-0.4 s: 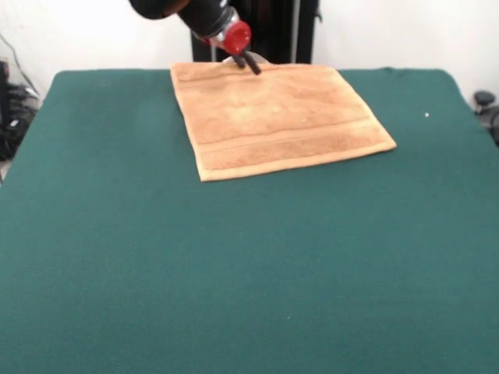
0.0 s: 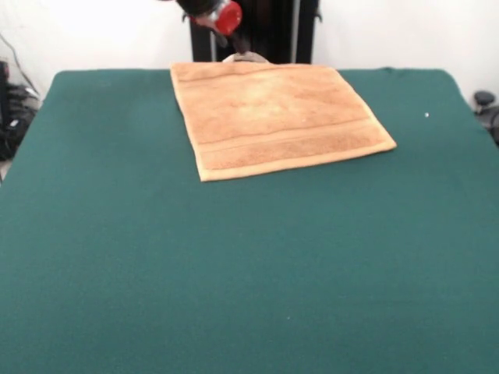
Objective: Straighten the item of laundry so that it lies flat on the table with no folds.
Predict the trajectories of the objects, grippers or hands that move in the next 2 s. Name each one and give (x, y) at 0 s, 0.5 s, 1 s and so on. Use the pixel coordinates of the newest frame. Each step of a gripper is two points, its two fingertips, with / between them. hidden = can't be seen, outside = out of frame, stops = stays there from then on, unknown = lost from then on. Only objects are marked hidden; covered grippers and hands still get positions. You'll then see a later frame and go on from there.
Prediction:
gripper: (248, 67)/(236, 61) (223, 27)/(209, 22) outside outside (154, 7)/(134, 7)

